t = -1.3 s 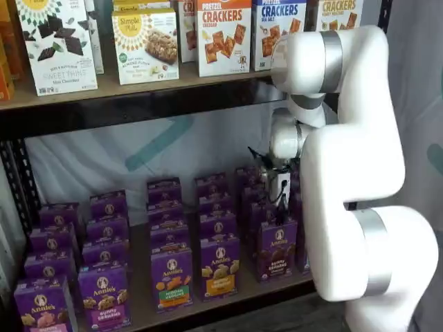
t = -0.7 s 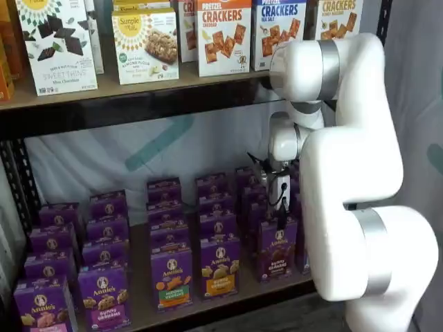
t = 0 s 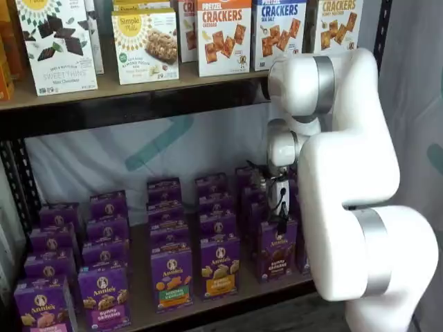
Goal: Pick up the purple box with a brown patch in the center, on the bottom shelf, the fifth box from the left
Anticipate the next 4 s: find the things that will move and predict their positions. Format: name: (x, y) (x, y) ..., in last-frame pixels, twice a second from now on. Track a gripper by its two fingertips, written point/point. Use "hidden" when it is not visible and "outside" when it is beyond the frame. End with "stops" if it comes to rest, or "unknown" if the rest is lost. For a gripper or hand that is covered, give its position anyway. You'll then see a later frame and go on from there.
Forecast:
purple chocolate Bunny Grahams box: (277, 251) (277, 251) (277, 251) (277, 251) (277, 251) (277, 252) (276, 251) (277, 253) (278, 264)
robot gripper: (282, 234)/(273, 221) (282, 239)/(273, 226) (282, 242)/(274, 229) (280, 241)/(275, 232) (279, 240)/(276, 234) (278, 239)/(275, 234) (278, 239)/(275, 233) (279, 241)/(276, 235) (280, 252)/(277, 246)

